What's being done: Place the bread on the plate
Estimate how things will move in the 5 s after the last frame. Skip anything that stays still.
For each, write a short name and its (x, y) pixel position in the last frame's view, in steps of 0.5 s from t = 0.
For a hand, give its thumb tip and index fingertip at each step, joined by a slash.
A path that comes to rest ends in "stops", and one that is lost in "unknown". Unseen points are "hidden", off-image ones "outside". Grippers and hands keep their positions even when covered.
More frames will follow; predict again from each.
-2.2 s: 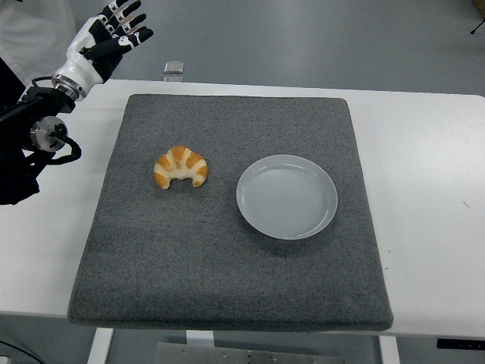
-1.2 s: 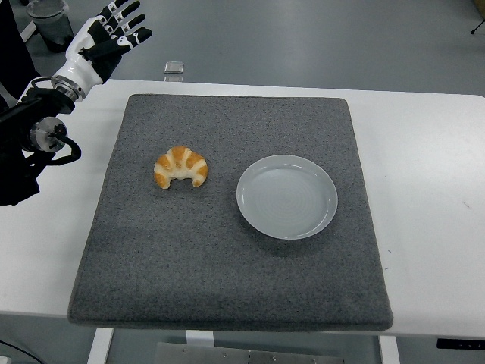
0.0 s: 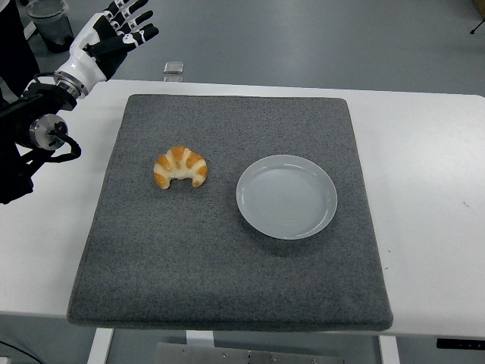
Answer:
croissant: (180, 166) (180, 166) (180, 166) (180, 166) (181, 167) (181, 167) (180, 167) (181, 164) (182, 162) (184, 144) (188, 95)
white and black robot hand: (158, 30)/(135, 0) (209, 71)/(207, 2) (189, 135)/(219, 78) (179, 160)/(216, 110) (176, 186)/(211, 140) (179, 186)/(211, 141) (182, 185)/(211, 141) (186, 180)/(208, 149) (189, 176)/(205, 157) (191, 159)/(208, 140) (195, 111)/(214, 91)

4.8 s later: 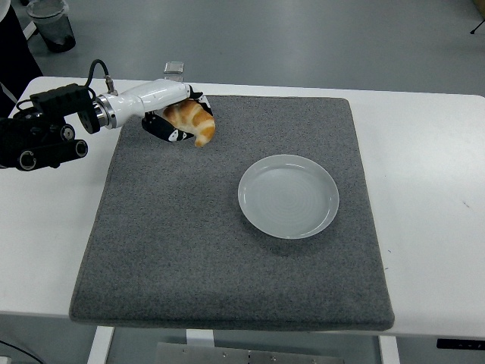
croissant: (187, 121) (190, 70) (191, 52) (254, 52) (316, 103) (305, 153) (282, 174) (272, 191) stops
white and black robot hand: (194, 136)/(212, 116) (196, 86)/(216, 65) (197, 69)/(218, 47) (258, 69)/(284, 47) (316, 118)/(350, 102) (305, 165)/(336, 154) (283, 185)/(311, 174) (273, 201)/(299, 189) (270, 203)/(295, 190) (269, 202)/(295, 188) (270, 203)/(302, 183)

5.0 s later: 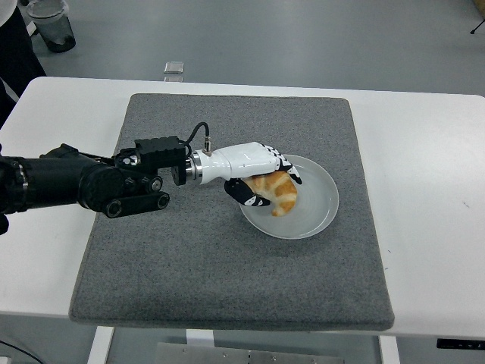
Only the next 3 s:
white and black robot hand: (271, 202)/(302, 183) (269, 205)/(308, 178) (264, 200)/(309, 159) (259, 145)/(294, 86) (228, 56)/(222, 13) (190, 14)/(163, 0) (171, 8)/(140, 0)

